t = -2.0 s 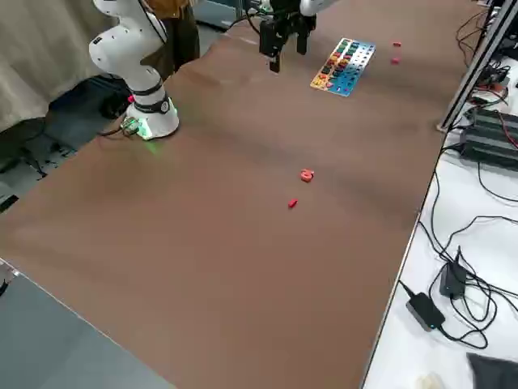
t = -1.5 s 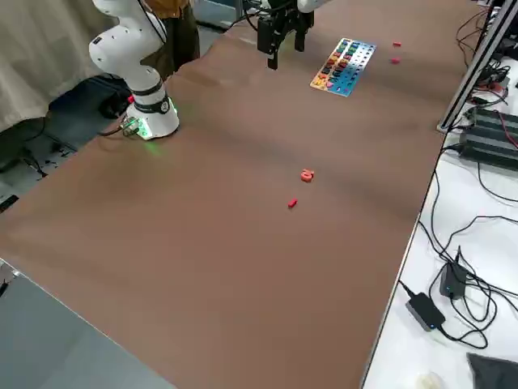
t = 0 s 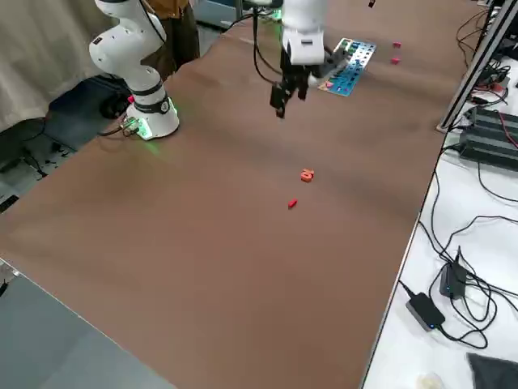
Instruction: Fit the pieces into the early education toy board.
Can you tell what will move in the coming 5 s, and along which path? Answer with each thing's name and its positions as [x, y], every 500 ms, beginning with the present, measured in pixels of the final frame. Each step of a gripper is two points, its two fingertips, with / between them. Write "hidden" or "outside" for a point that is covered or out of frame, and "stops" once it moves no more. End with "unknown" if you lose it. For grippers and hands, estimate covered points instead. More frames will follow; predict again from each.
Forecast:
blue number puzzle board: [344, 66] [344, 66] [344, 66] [344, 67] [342, 72] [340, 76] [338, 81] [335, 88] [331, 96] [327, 103] [324, 110]
left gripper: [280, 117]/[302, 99] [286, 136]/[304, 120] [292, 155]/[305, 142] [298, 172]/[307, 160] [300, 175]/[309, 164] [303, 179]/[310, 169] [304, 182]/[311, 172] stops
right gripper: [370, 7]/[372, 6] [365, 20]/[368, 18] [361, 32]/[363, 31] [357, 43]/[359, 42] [355, 47]/[357, 47] [354, 52]/[356, 51] [352, 57]/[354, 56] [350, 62]/[353, 61] [344, 68]/[347, 67] [341, 74]/[343, 73] [341, 79]/[343, 78]

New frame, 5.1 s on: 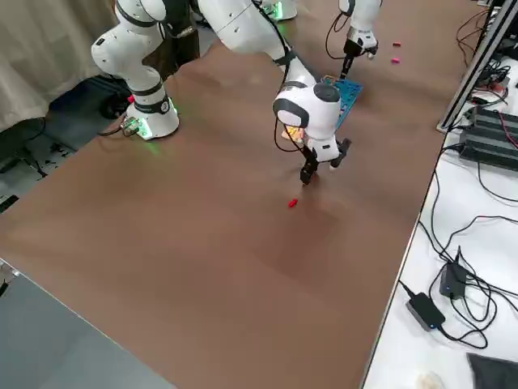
right gripper: [341, 80]/[343, 79] [352, 67]/[355, 66] [364, 55]/[366, 53] [376, 43]/[379, 41] [391, 32]/[394, 31] [397, 32]/[399, 30] [396, 39]/[398, 36] [395, 45]/[398, 43] [396, 52]/[398, 49] [396, 59]/[399, 55] [394, 60]/[397, 56]

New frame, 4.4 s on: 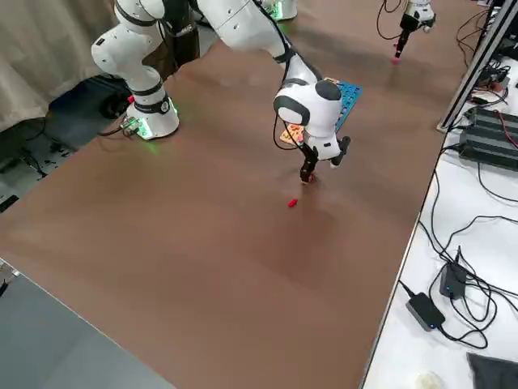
orange-red number piece: [308, 176] [307, 176] [307, 176] [308, 174] [309, 170] [310, 167] [310, 155] [310, 145] [309, 138] [308, 132] [308, 129]
left gripper: [304, 182]/[310, 173] [305, 181]/[310, 173] [305, 180]/[309, 173] [306, 178]/[310, 172] [307, 174]/[311, 168] [308, 171]/[312, 165] [309, 159]/[312, 153] [309, 149]/[312, 143] [308, 142]/[311, 137] [306, 136]/[310, 130] [307, 133]/[311, 127]

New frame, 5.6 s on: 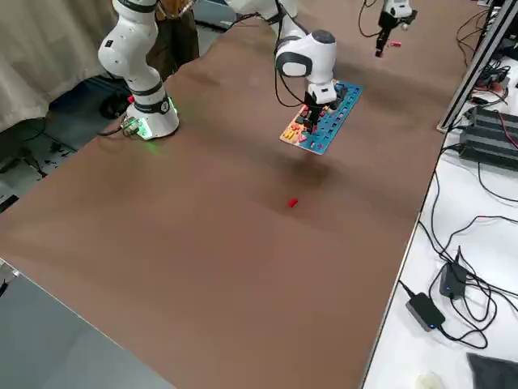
small pink piece: [379, 54] [350, 62] [343, 66] [336, 70] [331, 74] [330, 76] [329, 79] stops
right gripper: [377, 57]/[380, 54] [348, 64]/[351, 61] [341, 68]/[345, 65] [335, 72]/[338, 69] [329, 75]/[332, 73] [328, 78]/[332, 75] [327, 80]/[331, 78] stops

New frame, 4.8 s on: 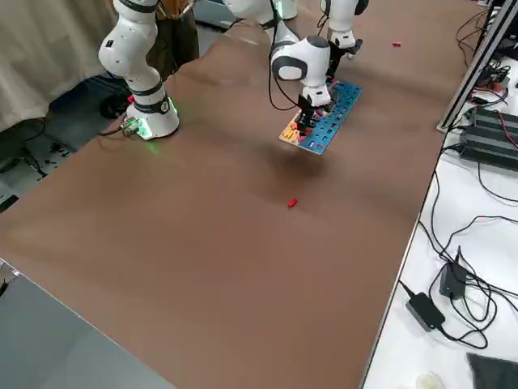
left gripper: [302, 136]/[308, 129] [301, 142]/[306, 135] [300, 148]/[305, 140] [298, 156]/[304, 147] [297, 168]/[303, 160] [292, 180]/[298, 171] [286, 192]/[292, 183] [279, 203]/[287, 194] [286, 203]/[291, 194] [286, 206]/[292, 197] [287, 208]/[293, 199]

